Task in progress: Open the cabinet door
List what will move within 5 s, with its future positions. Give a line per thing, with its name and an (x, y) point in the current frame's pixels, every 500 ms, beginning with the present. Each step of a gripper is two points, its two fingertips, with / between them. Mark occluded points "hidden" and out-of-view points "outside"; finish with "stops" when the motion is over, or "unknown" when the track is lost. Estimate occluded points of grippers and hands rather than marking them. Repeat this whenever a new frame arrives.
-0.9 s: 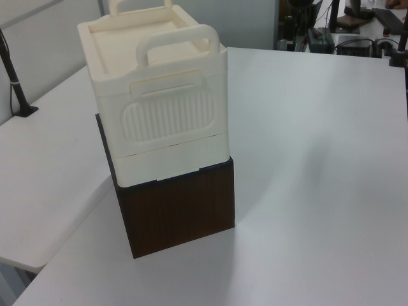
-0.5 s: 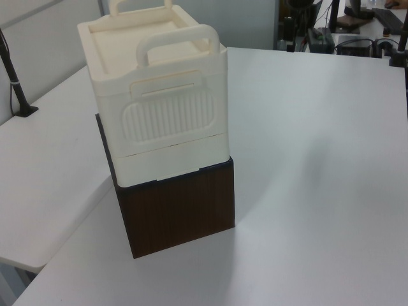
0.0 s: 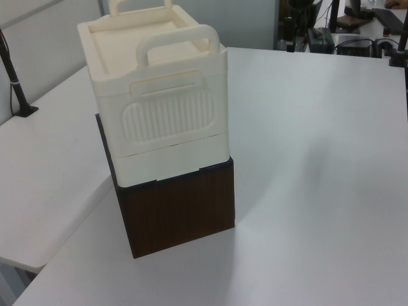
gripper: (302, 37)/(292, 52) (293, 49)/(287, 60) (265, 51)/(264, 64) (251, 61)/(258, 76) (232, 82)/(243, 99) (225, 91)/(236, 103) (227, 96)/(234, 104) (223, 96)/(228, 102) (227, 97)/(229, 99) (271, 76)/(277, 81) (277, 40)/(292, 50)

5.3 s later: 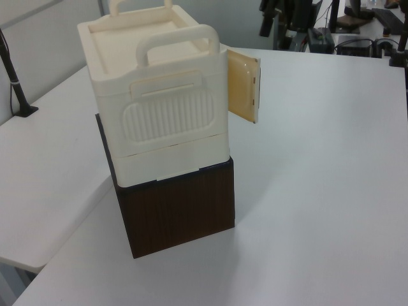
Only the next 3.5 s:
cream plastic cabinet door: (225, 75) (225, 75) (228, 72) (234, 60) (230, 48) stops
gripper: (263, 37)/(281, 49) (245, 48)/(265, 62) (243, 71)/(261, 85) (255, 62)/(263, 74) (269, 48)/(269, 60) (282, 49)/(278, 62) (285, 50)/(282, 64) (295, 41)/(288, 55)

